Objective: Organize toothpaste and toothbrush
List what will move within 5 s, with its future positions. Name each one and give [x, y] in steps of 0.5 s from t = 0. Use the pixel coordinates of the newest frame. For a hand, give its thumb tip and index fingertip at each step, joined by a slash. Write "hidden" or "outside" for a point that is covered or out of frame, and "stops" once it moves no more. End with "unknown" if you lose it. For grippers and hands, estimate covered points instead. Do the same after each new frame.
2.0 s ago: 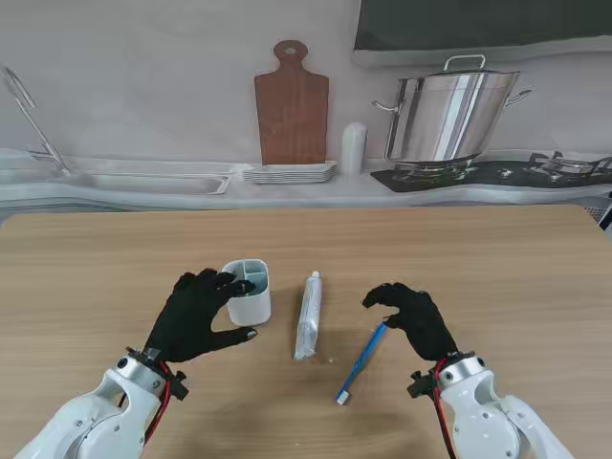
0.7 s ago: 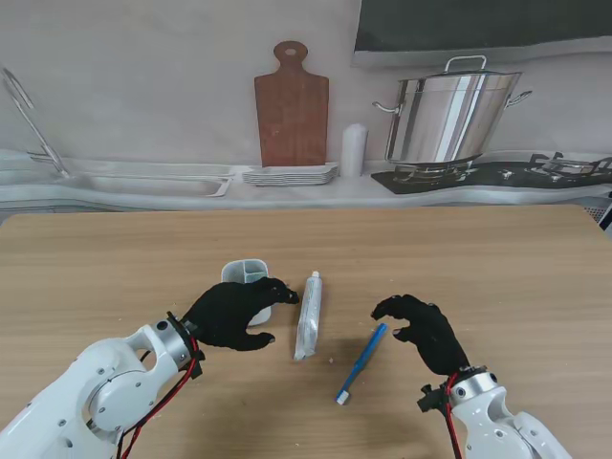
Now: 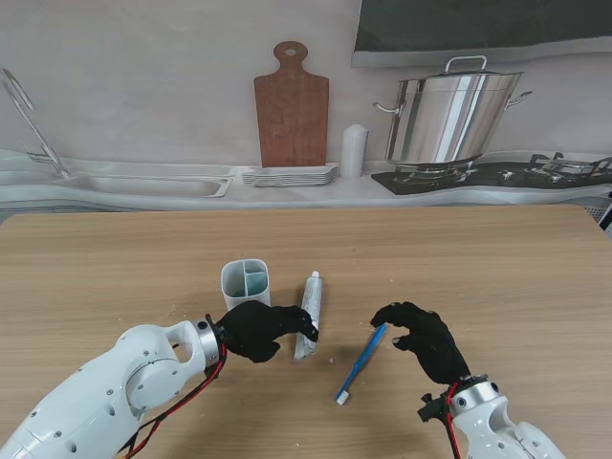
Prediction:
white toothpaste tube: [309, 317] [309, 317] [309, 317] [312, 319] [311, 319] [309, 309] [302, 293] [282, 276] [242, 260] [226, 255] [225, 257]
left hand: [278, 346]/[317, 339] [283, 343]/[319, 338] [293, 343]/[326, 340] [304, 345]/[330, 343] [310, 338]/[334, 334] [314, 328]/[340, 314] [311, 312]/[337, 293] [290, 293]/[312, 271] [244, 273]/[263, 248] [227, 265]/[240, 239] [227, 264]/[233, 239]
right hand: [394, 341]/[372, 324] [394, 343]/[372, 325] [398, 345]/[376, 327] [401, 346]/[379, 328] [401, 346]/[379, 329] [401, 346]/[378, 329] [398, 345]/[374, 322] [391, 341]/[367, 308] [383, 336]/[356, 286] [372, 330]/[345, 278] [364, 327]/[336, 278]

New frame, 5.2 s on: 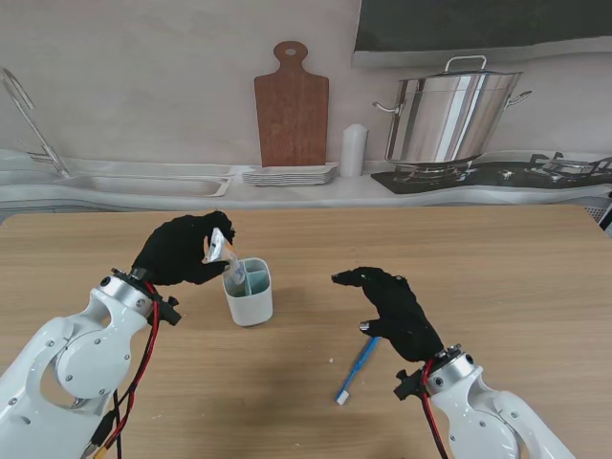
white toothpaste tube: [225, 257] [225, 266] [231, 269] [236, 269] [237, 272] [239, 278] stops
left hand: [228, 264]/[231, 239] [228, 274]/[230, 248] [235, 276]/[236, 248] [244, 278]/[245, 247] [249, 280]/[251, 239] [249, 281]/[253, 224] [260, 306]/[269, 244] [275, 335]/[288, 272] [280, 346]/[292, 291] [276, 350]/[286, 301] [265, 355]/[274, 309]
right hand: [361, 326]/[333, 278] [357, 325]/[329, 280] [355, 324]/[328, 280] [356, 324]/[328, 280] [358, 324]/[330, 280] [360, 323]/[333, 279] [371, 323]/[346, 283] [385, 326]/[359, 292] [389, 338]/[361, 312] [380, 348]/[354, 329] [372, 360]/[350, 350]

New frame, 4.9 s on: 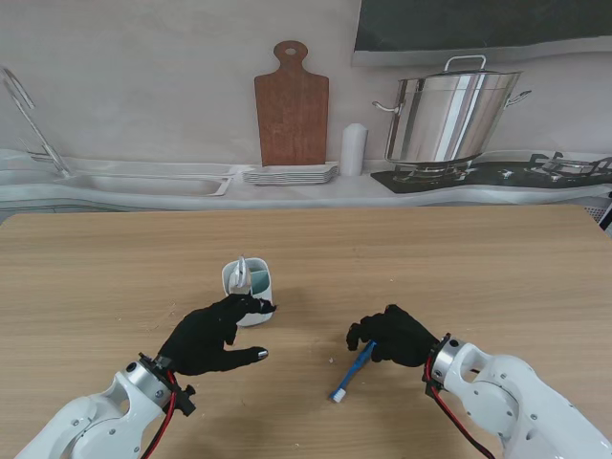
left hand: [267, 354]/[275, 308] [258, 359]/[265, 314] [249, 361]/[256, 318] [244, 364]/[250, 321] [242, 365]/[248, 322] [247, 367]/[254, 324] stops
right hand: [373, 359]/[351, 348] [363, 361]/[344, 356] [350, 357]/[335, 359] [345, 356]/[330, 353] [354, 364]/[334, 345] [364, 387]/[342, 344] [370, 394]/[351, 343] [362, 378]/[352, 344] [356, 370]/[350, 347] [356, 371]/[350, 350] [359, 373]/[348, 356]

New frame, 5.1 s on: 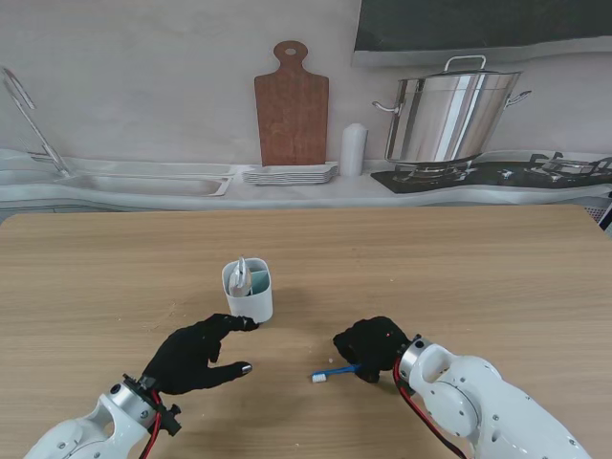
blue toothbrush: [356, 368] [356, 369] [356, 372] [355, 372] [355, 372] [363, 368] [363, 354] [340, 319] [309, 276] [284, 249] [263, 229]
left hand: [251, 368]/[257, 326] [250, 368]/[256, 326] [250, 370]/[257, 328] [251, 371]/[258, 329] [252, 372]/[260, 330] [252, 372]/[260, 330] [249, 371]/[257, 329] [236, 368]/[244, 326] [213, 365]/[217, 323] [201, 360]/[205, 318] [201, 350]/[205, 307]
right hand: [360, 374]/[348, 358] [361, 376]/[346, 360] [360, 379]/[344, 364] [360, 379]/[342, 364] [360, 379]/[342, 364] [367, 377]/[354, 362] [365, 363]/[357, 346] [339, 326]/[334, 308] [307, 284]/[307, 267] [280, 257]/[285, 242] [256, 236]/[265, 224]

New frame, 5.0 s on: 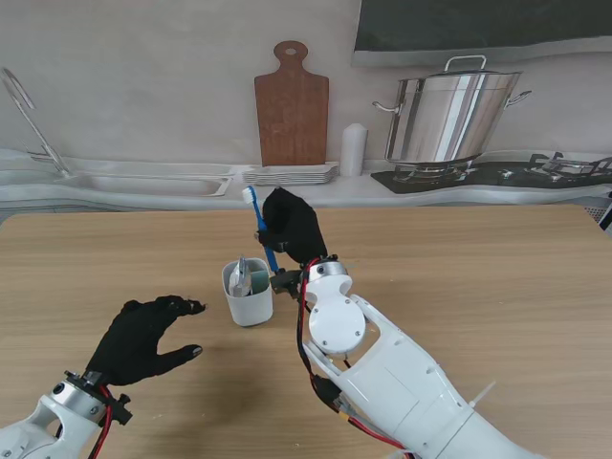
blue toothbrush: [263, 229] [255, 239] [255, 254] [259, 277] [263, 286] stops
left hand: [201, 350]/[205, 307] [203, 348]/[207, 307] [207, 349]/[210, 308] [210, 351]/[213, 309] [211, 352]/[215, 310] [212, 353]/[217, 310] [220, 357]/[223, 312] [230, 359]/[232, 312] [242, 363]/[242, 317] [254, 370]/[254, 327] [259, 371]/[259, 337]
right hand: [256, 236]/[265, 224] [249, 244]/[258, 233] [250, 260]/[259, 248] [256, 275]/[262, 260] [261, 277]/[264, 260] [271, 267]/[275, 238] [296, 272]/[299, 235] [324, 309]/[322, 270] [344, 337]/[341, 305] [358, 350]/[355, 330] [362, 359]/[360, 341]

